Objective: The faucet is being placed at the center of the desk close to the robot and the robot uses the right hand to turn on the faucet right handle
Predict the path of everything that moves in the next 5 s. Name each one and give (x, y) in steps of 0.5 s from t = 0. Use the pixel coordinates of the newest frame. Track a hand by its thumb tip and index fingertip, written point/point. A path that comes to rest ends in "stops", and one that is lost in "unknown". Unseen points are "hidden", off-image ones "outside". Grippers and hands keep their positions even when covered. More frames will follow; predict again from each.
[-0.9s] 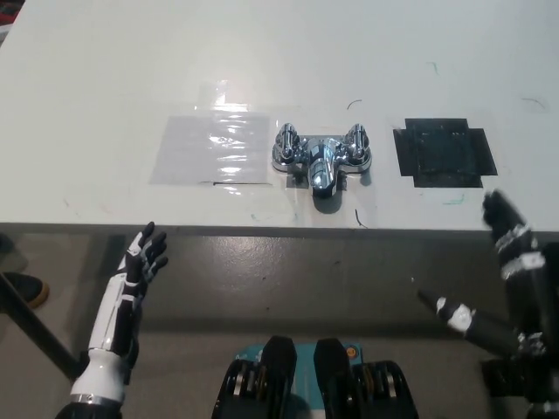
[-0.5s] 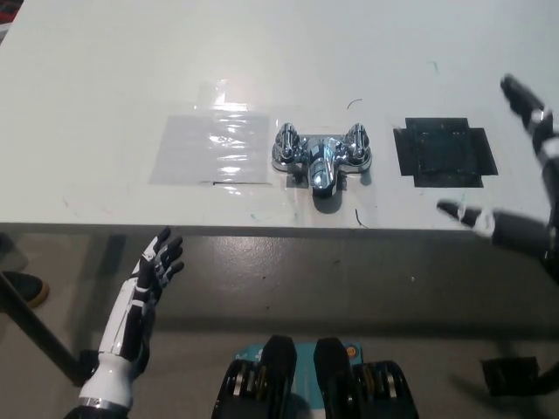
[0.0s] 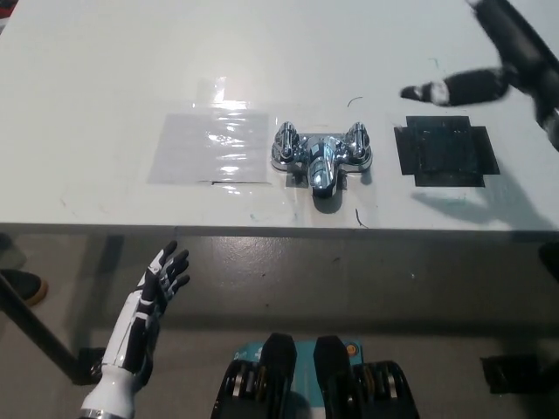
left hand: (148, 270)/(175, 242) (147, 276)/(172, 248) (144, 278)/(170, 250) (143, 273)/(170, 244) (142, 271)/(169, 241) (142, 271)/(169, 241) (142, 270)/(169, 240) (141, 267)/(169, 238) (141, 262)/(169, 233) (141, 258)/(169, 227) (141, 254)/(169, 224)
right hand: (402, 93)/(459, 0) (364, 77)/(371, 0) (351, 71)/(346, 2) (344, 84)/(340, 10) (343, 100)/(340, 27) (347, 131)/(348, 60) (348, 145)/(354, 80) (346, 154)/(348, 88) (342, 163)/(347, 97) (341, 167)/(350, 102) (347, 156)/(365, 100)

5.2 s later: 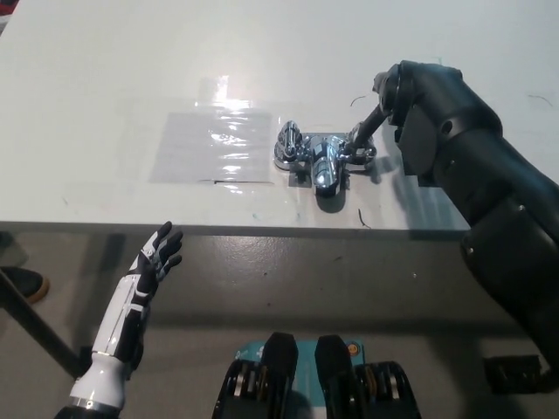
chrome faucet lever handle: (364, 139) (372, 136) (378, 130) (378, 121) (377, 121) (376, 124) (376, 128) (376, 129) (376, 129) (372, 129) (371, 129)
left hand: (141, 253)/(169, 223) (141, 252)/(169, 222) (141, 252)/(169, 222) (141, 252)/(169, 222) (141, 252)/(169, 222) (142, 254)/(171, 224) (142, 257)/(171, 227) (143, 262)/(170, 232) (143, 262)/(169, 233) (145, 242)/(172, 214) (145, 225)/(172, 196)
right hand: (351, 149)/(374, 98) (364, 147)/(385, 94) (374, 142)/(396, 89) (378, 132)/(404, 77) (390, 135)/(410, 69) (374, 161)/(381, 97) (384, 187)/(386, 118) (431, 149)/(440, 56) (458, 181)/(487, 48) (446, 289)/(506, 145) (427, 324)/(498, 201)

